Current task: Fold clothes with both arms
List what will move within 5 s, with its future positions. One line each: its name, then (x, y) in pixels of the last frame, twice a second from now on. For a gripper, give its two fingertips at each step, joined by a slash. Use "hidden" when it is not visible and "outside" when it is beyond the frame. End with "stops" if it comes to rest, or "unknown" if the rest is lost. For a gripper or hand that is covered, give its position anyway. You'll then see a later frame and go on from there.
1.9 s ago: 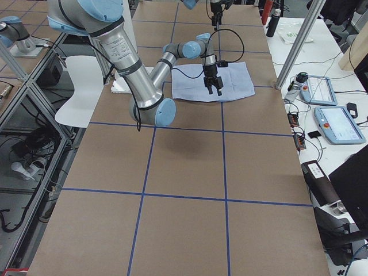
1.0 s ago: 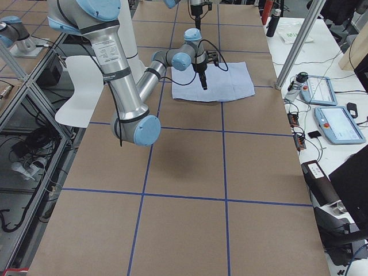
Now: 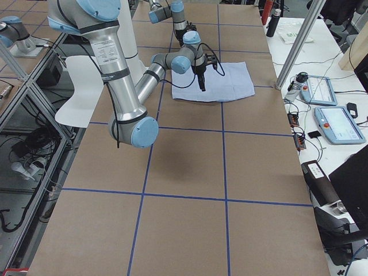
robot's left gripper: (184, 53)/(187, 57) (181, 59)/(183, 63) (175, 64)/(176, 68) (175, 67)/(176, 71) stops
robot's right gripper: (203, 80)/(204, 91) (203, 80)/(204, 91) (203, 81)/(204, 91) (203, 81)/(204, 91) (202, 81)/(203, 92) (199, 79)/(195, 90) (190, 81)/(182, 89) (183, 84)/(174, 92) (183, 86)/(175, 93) (182, 87)/(174, 93) (181, 88)/(174, 94)

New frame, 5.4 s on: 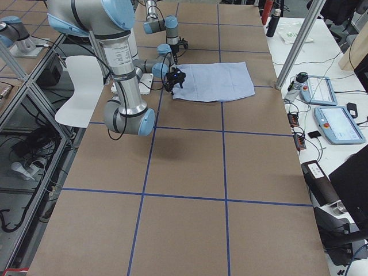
light blue shirt: (213, 82) (213, 82) (213, 82) (214, 82) (214, 82) (212, 82) (207, 83) (201, 83) (198, 84) (202, 85) (204, 85)
robot's left gripper: (175, 69)/(176, 69) (175, 69)/(175, 69) (175, 69)/(176, 69) (176, 69)/(176, 69) (175, 69)/(175, 69) (175, 68)/(175, 68) (170, 60)/(170, 60) (164, 50)/(164, 50) (177, 51)/(177, 51) (198, 50)/(198, 50) (209, 56)/(209, 56)
robot's right gripper: (181, 88)/(173, 94) (181, 89)/(173, 95) (181, 89)/(174, 94) (182, 88)/(175, 92) (182, 88)/(177, 90) (181, 86)/(181, 87) (175, 77)/(174, 77) (163, 70)/(163, 70) (176, 69)/(175, 69) (196, 72)/(196, 72) (210, 77)/(209, 78)

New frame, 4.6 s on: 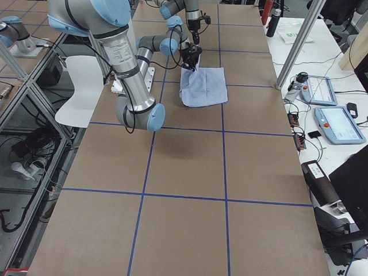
robot's left gripper: (202, 51)/(202, 51) (211, 57)/(211, 58) (217, 60)/(218, 61) (219, 51)/(220, 56) (217, 47)/(217, 52) (216, 34)/(214, 40) (220, 9)/(215, 16) outside outside outside outside
robot's right gripper: (200, 73)/(200, 73) (213, 79)/(212, 80) (219, 83)/(218, 84) (224, 75)/(217, 83) (221, 73)/(214, 82) (216, 80)/(213, 89) (222, 102)/(224, 113) (213, 145)/(219, 161) (190, 167)/(191, 188) (191, 172)/(192, 192) (198, 174)/(198, 195)

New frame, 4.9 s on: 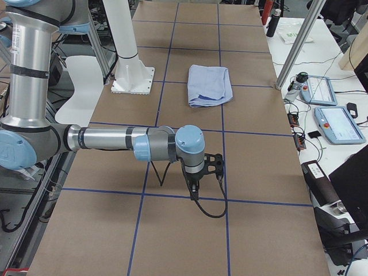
robot's right gripper: (197, 175)/(197, 196) (198, 170)/(199, 190) (193, 165)/(193, 185) stops

